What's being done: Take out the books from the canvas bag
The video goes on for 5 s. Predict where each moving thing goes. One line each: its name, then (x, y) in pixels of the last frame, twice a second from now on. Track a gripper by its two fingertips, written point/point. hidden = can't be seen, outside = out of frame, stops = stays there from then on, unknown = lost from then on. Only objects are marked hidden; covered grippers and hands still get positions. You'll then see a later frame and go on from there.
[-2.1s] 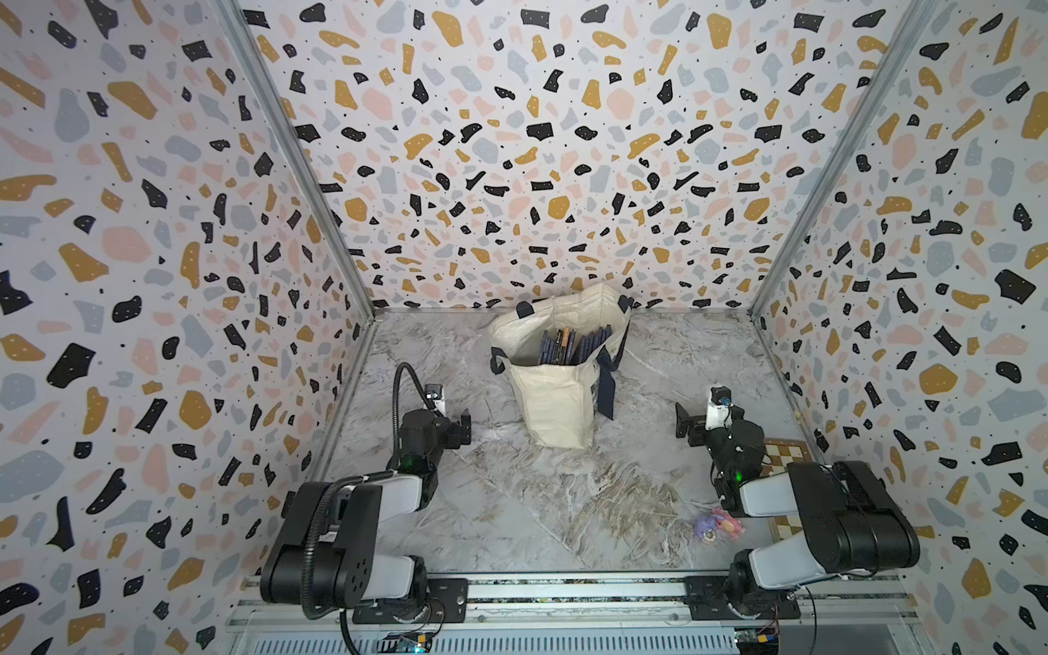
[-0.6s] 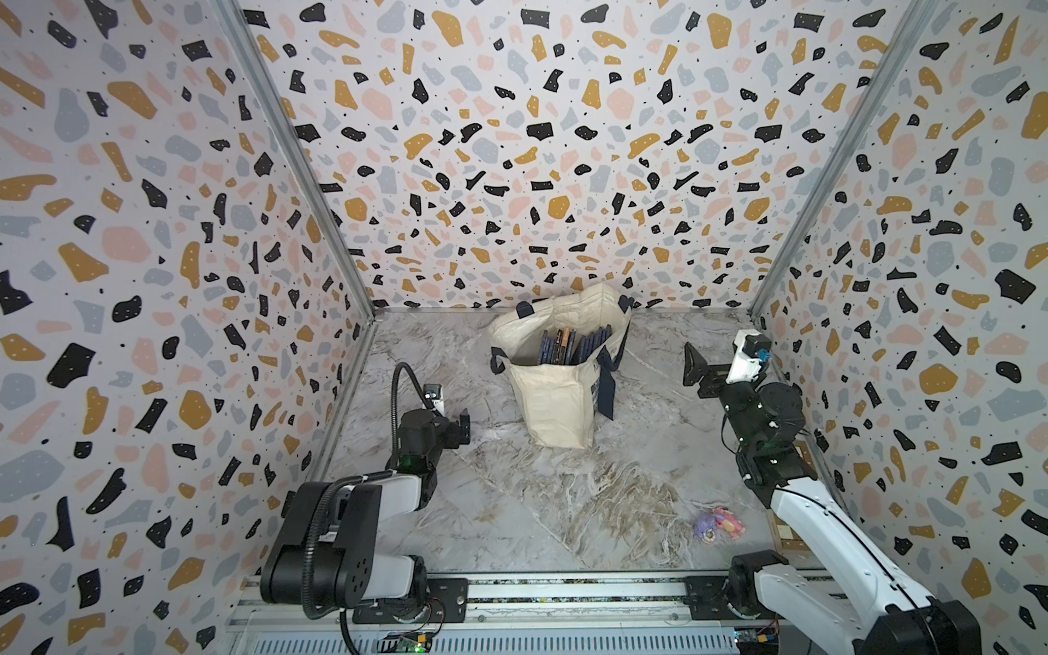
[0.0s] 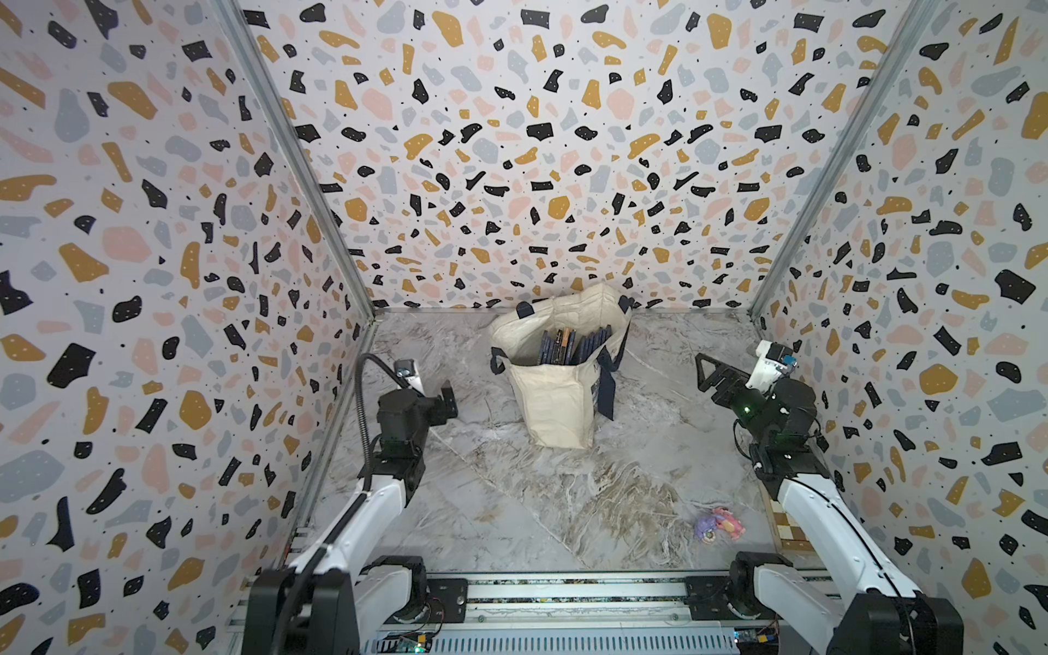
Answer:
cream canvas bag with navy handles: (560, 364) (560, 364) (560, 364) (560, 364) (559, 365) (557, 367) (552, 372) (535, 388) (531, 394) stops
blue book with yellow label: (581, 357) (581, 357) (581, 357) (581, 357) hidden hidden hidden (527, 383) stops
blue book with white barcodes: (570, 357) (570, 357) (570, 357) (570, 357) hidden hidden hidden (534, 388) stops
dark blue book: (555, 357) (555, 357) (555, 357) (555, 357) hidden hidden hidden (540, 391) stops
robot's left gripper: (404, 390)/(446, 384) (396, 413)/(422, 381) (428, 429)/(462, 396) (492, 392)/(530, 364) (519, 387)/(550, 353) (532, 396)/(532, 395) (508, 406)/(508, 406) (479, 411)/(480, 411) (480, 421)/(481, 421) stops
robot's right gripper: (698, 356)/(725, 369) (691, 351)/(719, 362) (666, 364)/(700, 369) (661, 368)/(696, 372) (660, 369)/(695, 372) (659, 374)/(694, 377) (660, 374)/(696, 377) (639, 346)/(674, 347) (562, 317)/(597, 302) (537, 332)/(567, 309) (558, 332)/(559, 331)

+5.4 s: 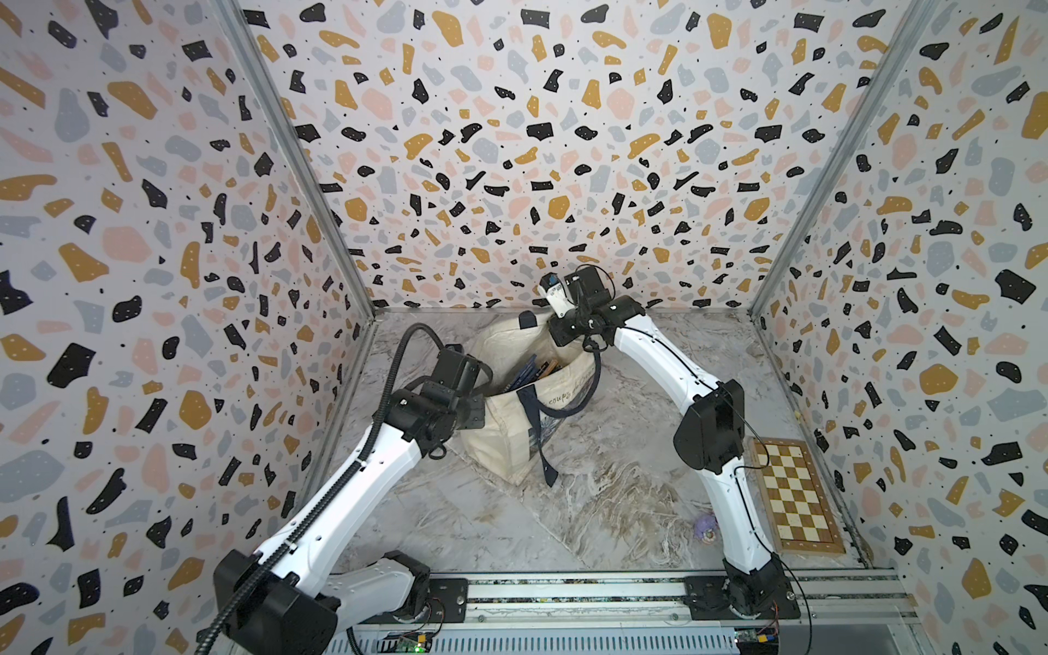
cream canvas bag with navy handles: (527, 395) (539, 382) (542, 419) (549, 438) (555, 444) (553, 439) (548, 427) (544, 414) stops
blue book with yellow label: (522, 382) (524, 373) (544, 418) (547, 431) hidden hidden hidden (539, 404) stops
blue book with white barcodes: (527, 386) (534, 388) (547, 426) (550, 439) hidden hidden hidden (544, 413) stops
dark blue book: (534, 390) (545, 400) (552, 432) (555, 444) hidden hidden hidden (549, 419) stops
robot's left gripper: (464, 405)/(464, 405) (466, 385)/(466, 385) (480, 438)/(480, 438) (490, 458)/(491, 458) (495, 460)/(495, 460) (491, 452)/(491, 452) (494, 438)/(494, 438) stops
robot's right gripper: (548, 327)/(548, 326) (571, 341)/(572, 340) (596, 395)/(597, 394) (610, 437)/(610, 437) (616, 455)/(617, 454) (597, 438)/(597, 438) (586, 403)/(593, 404) (594, 394)/(617, 395) (586, 442)/(602, 443) (538, 441)/(557, 441) (527, 421)/(543, 422)

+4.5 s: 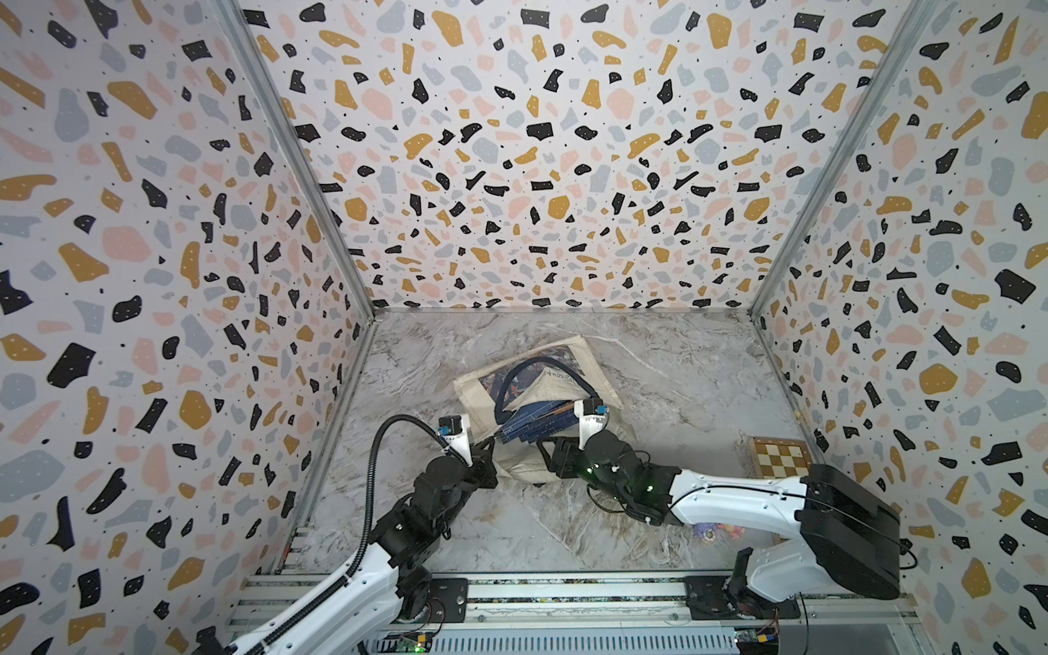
blue book with yellow label: (539, 404) (539, 404) (538, 404) (533, 403) (527, 400) (527, 403) (548, 410) (608, 397) (668, 383) (675, 397) (681, 411)
robot's right gripper: (538, 441)/(557, 441) (527, 421)/(543, 422) (528, 411)/(539, 412) (524, 396)/(534, 398) (521, 384)/(524, 385) (532, 400)/(535, 400) (558, 418)/(561, 418) (598, 429)/(600, 428) (670, 400)/(673, 400) (703, 400)/(705, 402) (692, 424)/(693, 426)

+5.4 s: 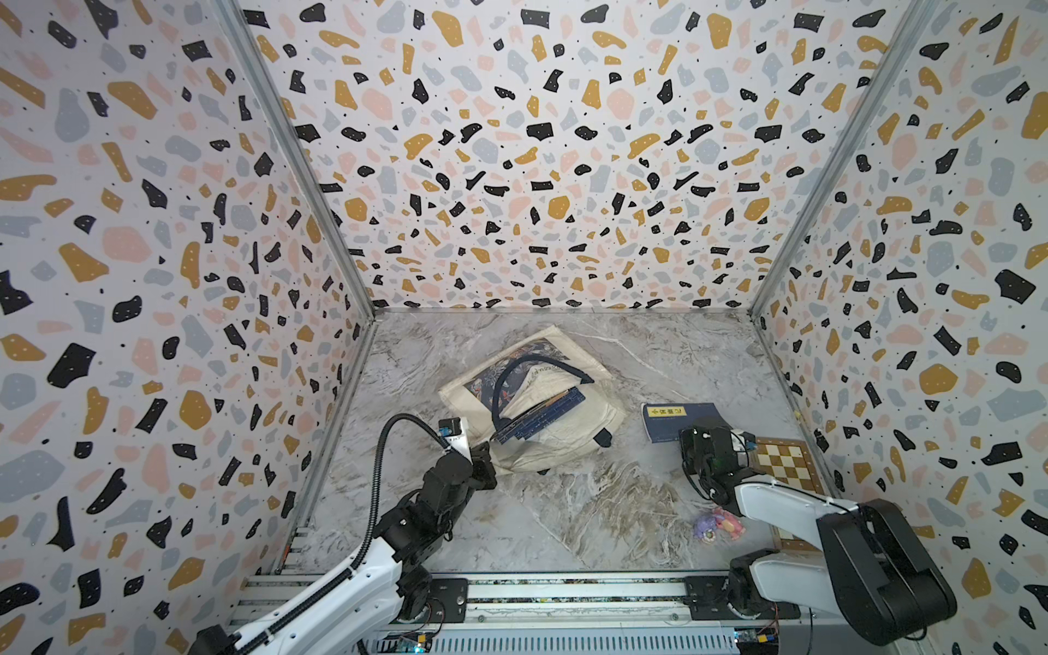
robot's right gripper: (687, 431)/(687, 435) (682, 414)/(683, 417) (681, 407)/(685, 427) (675, 398)/(684, 426) (586, 417)/(604, 429) (523, 414)/(540, 419) (514, 416)/(530, 420) (525, 428)/(542, 434) (514, 418)/(529, 423) (512, 408)/(521, 411) (513, 400)/(521, 402)

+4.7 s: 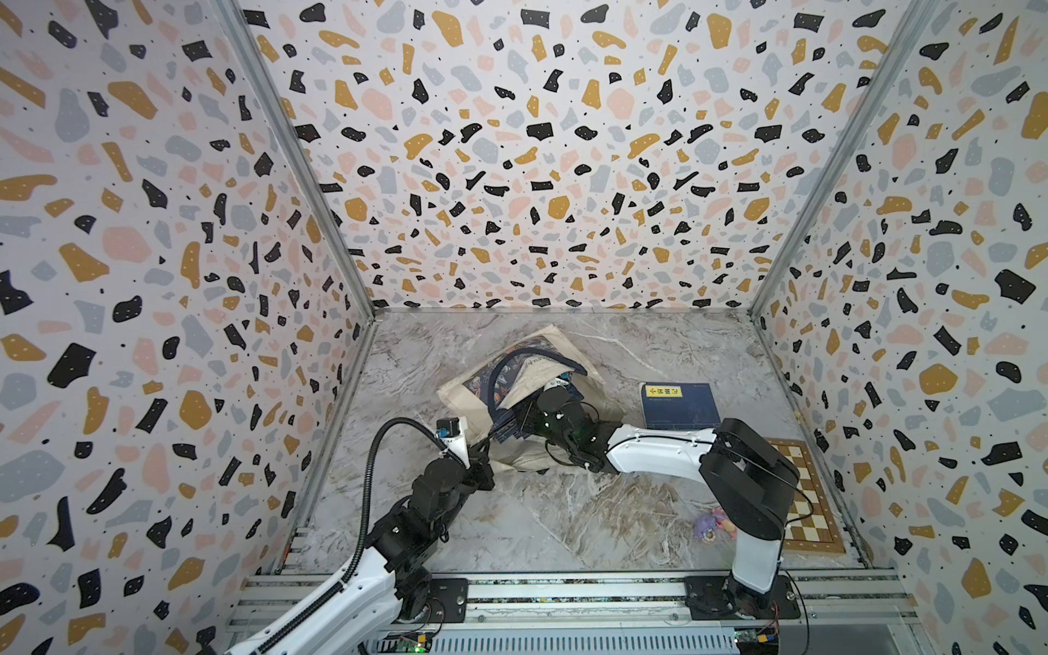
blue book with white barcodes: (529, 406) (527, 406) (525, 404) (525, 409) (527, 416) (523, 409) (525, 417) (561, 409) (652, 361) (698, 377) (689, 409)
robot's right gripper: (514, 404)/(521, 406) (514, 397)/(522, 400) (507, 383)/(516, 386) (515, 387)/(517, 388) (536, 411)/(539, 411) (529, 399)/(532, 398) (531, 417)/(534, 415) (566, 423)/(568, 420) (672, 357)/(674, 357) (698, 398)/(699, 401) (692, 415)/(692, 418)

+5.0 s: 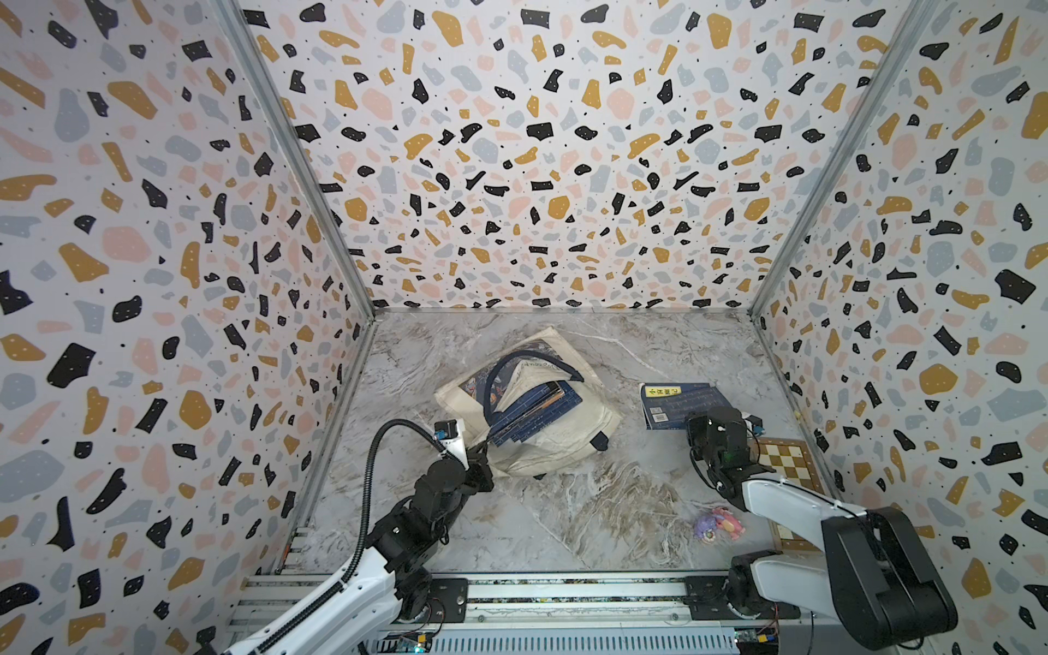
robot's right gripper: (692, 415)/(692, 418) (686, 410)/(686, 413) (685, 406)/(686, 424) (678, 404)/(683, 433) (654, 397)/(666, 426) (564, 414)/(583, 426) (518, 409)/(539, 417) (527, 424)/(549, 431) (505, 433)/(529, 436) (507, 413)/(527, 419) (525, 414)/(532, 417)

